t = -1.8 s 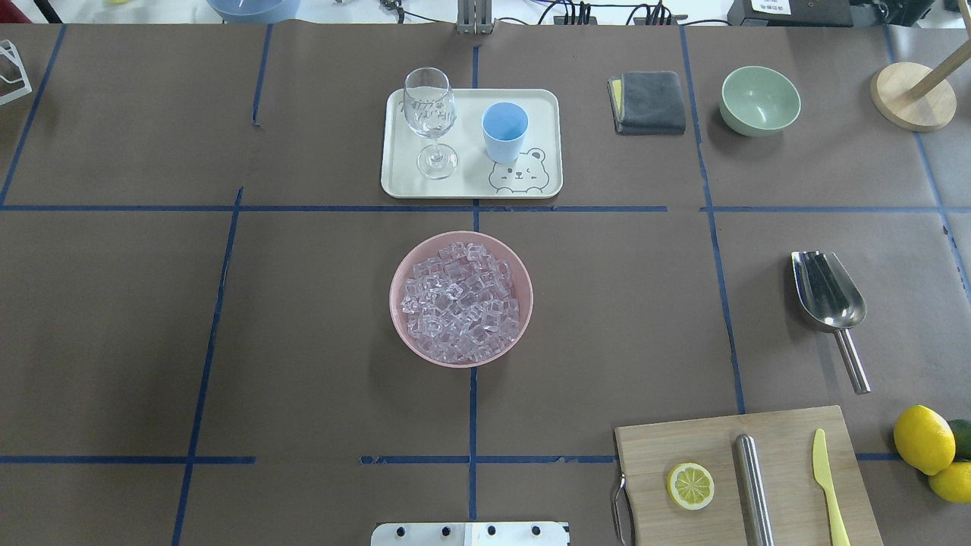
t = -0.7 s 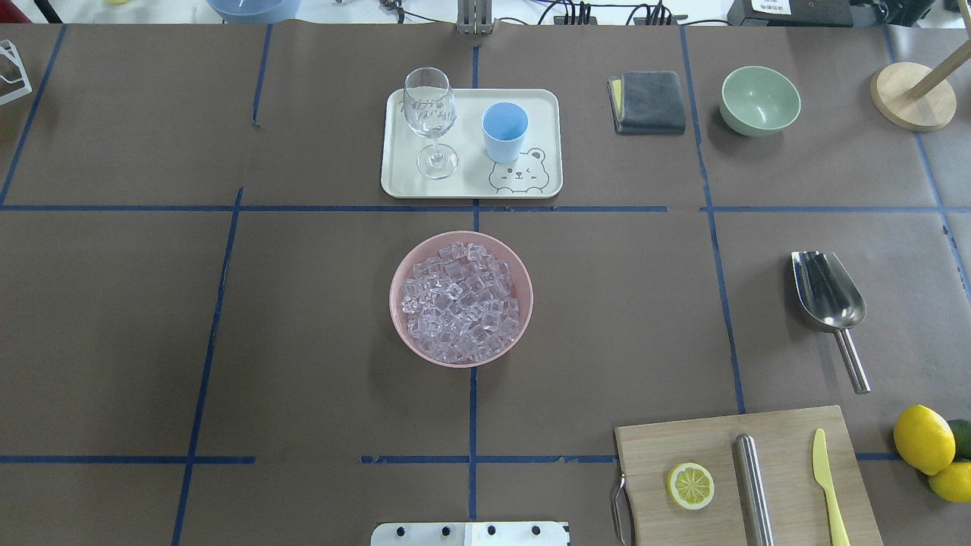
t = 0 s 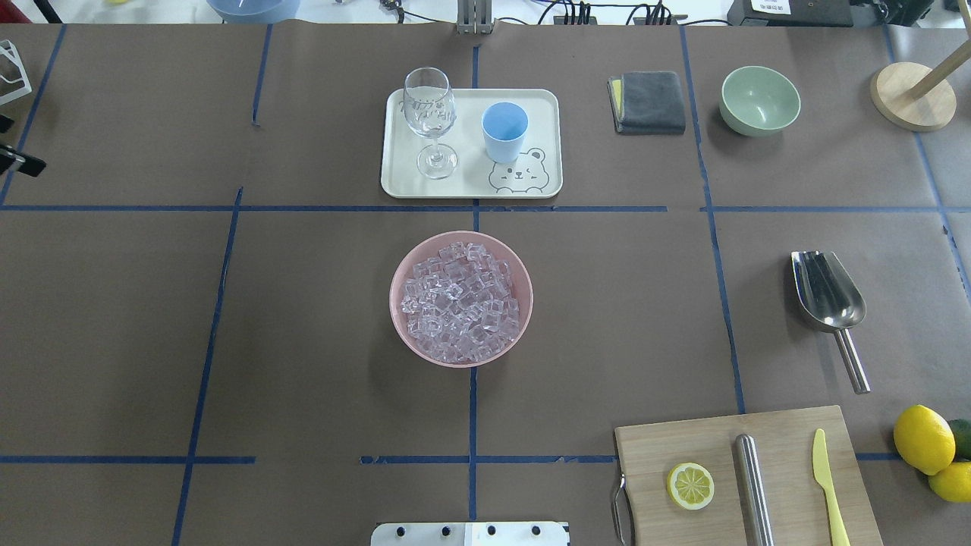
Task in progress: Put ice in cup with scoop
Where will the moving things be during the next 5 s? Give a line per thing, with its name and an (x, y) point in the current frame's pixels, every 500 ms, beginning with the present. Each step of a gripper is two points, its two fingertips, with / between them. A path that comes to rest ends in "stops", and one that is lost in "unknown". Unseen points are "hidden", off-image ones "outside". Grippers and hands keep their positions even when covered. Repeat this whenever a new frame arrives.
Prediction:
metal scoop: (830, 303) (830, 303) (830, 303) (830, 303) (830, 303) (830, 303) (830, 303) (830, 303) (829, 295) (827, 249) (836, 165)
robot's left gripper: (66, 137)/(89, 179) (188, 165)/(205, 209) (233, 173)/(244, 222) (256, 187)/(263, 237) (268, 202)/(274, 251) (277, 203)/(282, 253) (279, 202)/(285, 251) (278, 203)/(283, 252) (277, 196)/(285, 246) stops
robot's right gripper: outside outside (869, 271)/(929, 279) (822, 313)/(882, 316) (813, 339)/(870, 340) (814, 360)/(871, 359) (817, 368)/(867, 367) (823, 371)/(856, 370) (831, 370)/(844, 370) (822, 327)/(835, 327) (825, 244)/(838, 244)

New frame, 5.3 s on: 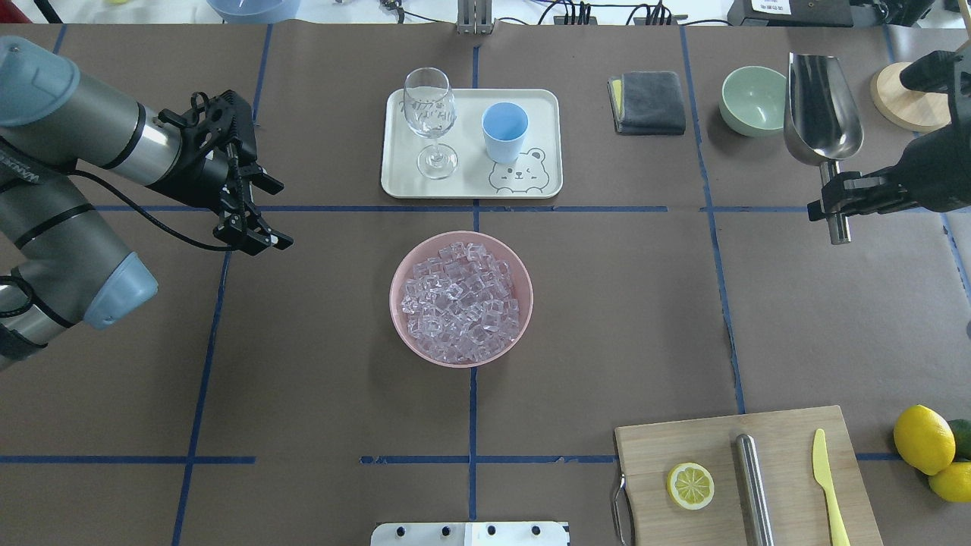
metal scoop: (824, 124) (802, 124) (770, 143) (722, 151) (673, 183) (657, 194) (630, 215) (600, 238) (587, 242) (577, 248) (563, 262)
robot's left gripper: (279, 194)/(286, 244) (282, 193)/(289, 243) (290, 198)/(296, 248) (310, 220)/(313, 272) (329, 247)/(332, 299) (354, 272)/(354, 325) (374, 279)/(373, 333) (382, 277)/(381, 330) stops
robot's right gripper: (809, 216)/(823, 216) (804, 218)/(817, 214) (815, 215)/(824, 204) (777, 211)/(784, 198) (749, 225)/(755, 211) (749, 216)/(753, 199) (711, 239)/(714, 223) (679, 249)/(681, 233) (664, 242)/(666, 225) (647, 242)/(648, 226) (628, 248)/(629, 231)

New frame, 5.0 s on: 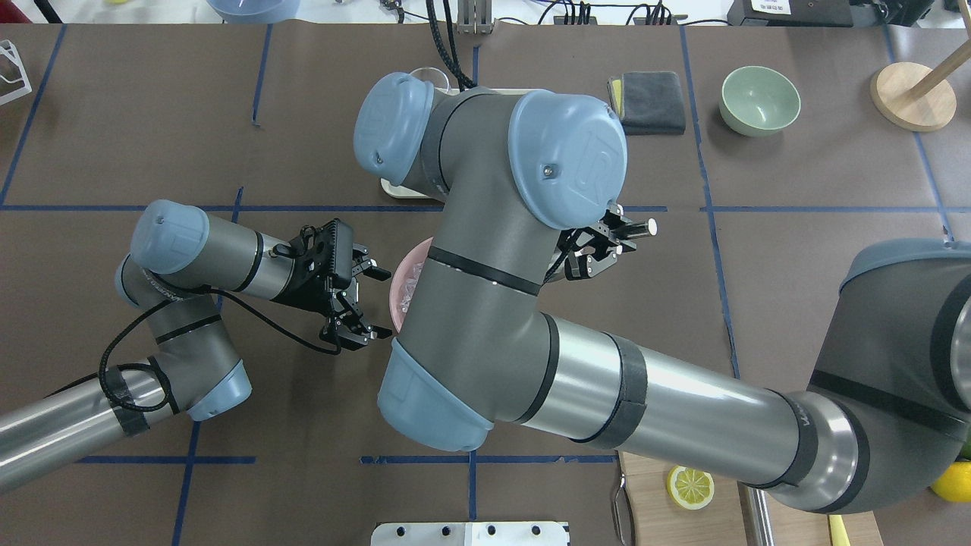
metal scoop: (563, 262) (562, 271) (562, 281) (560, 284) (553, 282) (540, 283) (524, 283) (514, 284) (519, 286) stops
pink bowl of ice: (461, 299) (461, 299) (461, 299) (461, 299) (461, 299) (461, 299) (461, 299) (463, 298) (472, 294) (483, 290) (481, 289)
robot's right gripper: (628, 248)/(629, 231) (630, 270)/(628, 254) (631, 269)/(628, 253) (626, 258)/(623, 242) (623, 256)/(620, 240) (602, 257)/(599, 242) (589, 265)/(586, 250) (583, 269)/(580, 255) (585, 271)/(582, 258) (600, 275)/(597, 262) (596, 275)/(594, 262)

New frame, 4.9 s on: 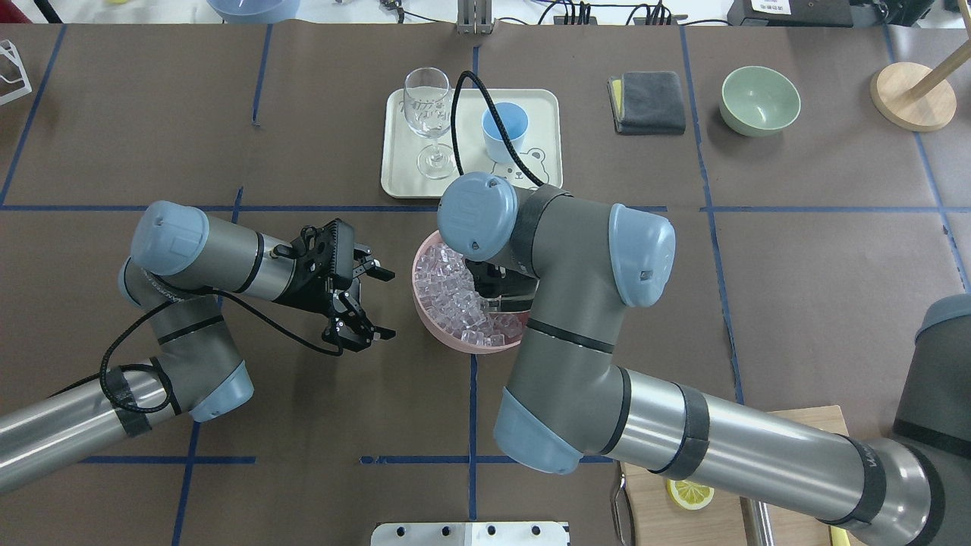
metal scoop: (525, 282) (522, 279) (517, 278) (514, 272) (521, 262) (534, 234) (569, 164) (604, 111) (617, 99) (603, 105) (593, 110)
pink bowl of ice: (484, 287) (473, 295) (469, 297) (461, 299) stops
robot's left gripper: (389, 281)/(388, 334) (390, 280)/(389, 334) (390, 280)/(390, 333) (391, 280)/(390, 333) (390, 278)/(390, 332) (386, 273)/(386, 326) (334, 240)/(338, 293) (250, 180)/(269, 227) (149, 118)/(180, 162) (77, 106)/(118, 149) (52, 109)/(93, 149)
robot's right gripper: (596, 275)/(593, 262) (597, 273)/(595, 259) (591, 279)/(589, 265) (592, 281)/(591, 267) (597, 279)/(596, 265) (606, 258)/(605, 245) (635, 205)/(636, 192) (656, 175)/(661, 164) (674, 170)/(683, 159) (656, 170)/(665, 160) (641, 175)/(650, 166)

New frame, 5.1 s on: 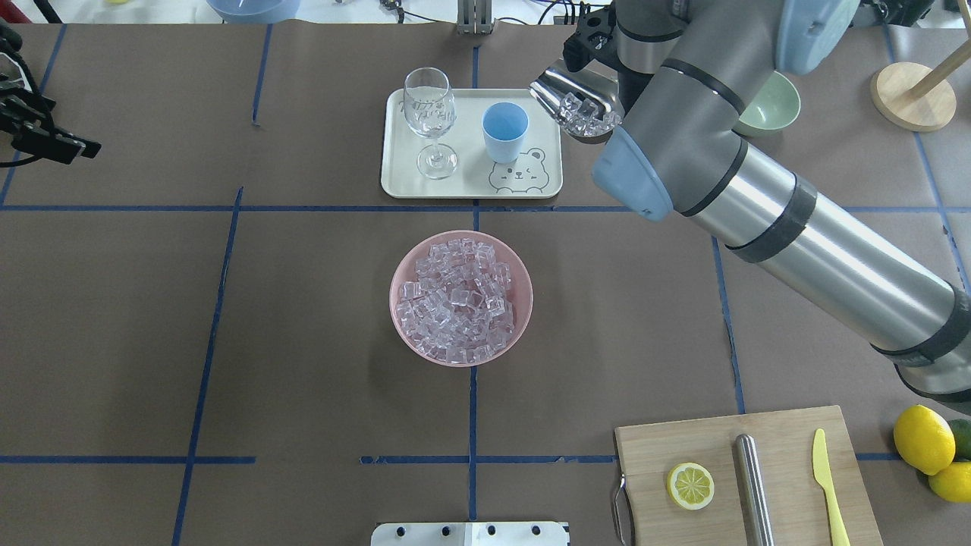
metal scoop: (590, 111) (582, 117) (578, 116) (577, 115) (579, 113) (584, 112) (593, 110) (605, 108) (646, 104) (712, 109) (789, 135)
robot's right gripper: (638, 181)/(647, 172) (622, 179)/(631, 170) (612, 173)/(621, 163) (626, 162)/(634, 152) (632, 148)/(639, 137) (640, 140)/(647, 128) (652, 133)/(658, 121) (659, 131)/(664, 119) (704, 141)/(710, 128) (787, 141)/(793, 129) (863, 162)/(871, 151)

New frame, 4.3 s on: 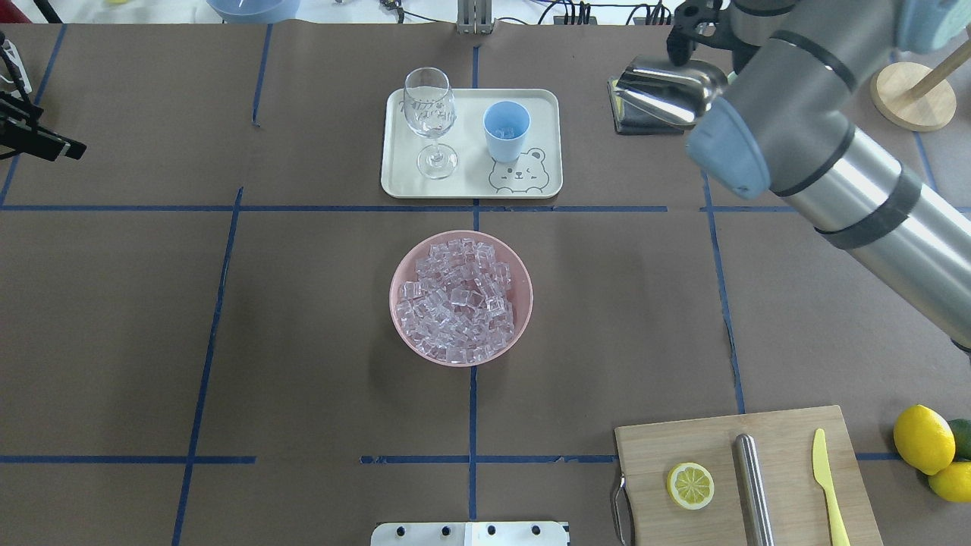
metal scoop: (683, 99) (760, 125) (837, 152) (895, 185) (909, 218) (875, 260) (833, 286) (799, 297) stops
robot's left gripper: (41, 117)/(80, 152) (43, 110)/(83, 146) (49, 102)/(88, 139) (51, 97)/(91, 134) (58, 89)/(98, 127) (61, 87)/(100, 125) (64, 85)/(103, 124) (65, 84)/(104, 122) (67, 84)/(106, 122) (67, 85)/(106, 122) (60, 91)/(100, 128)
robot's right gripper: (758, 140)/(764, 128) (837, 149)/(845, 137) (897, 196)/(907, 187) (923, 266)/(936, 261) (914, 296)/(928, 295) (873, 337)/(886, 336) (838, 366)/(851, 365) (798, 369)/(811, 369) (788, 365)/(823, 363) (799, 314)/(856, 315) (867, 252)/(927, 252)

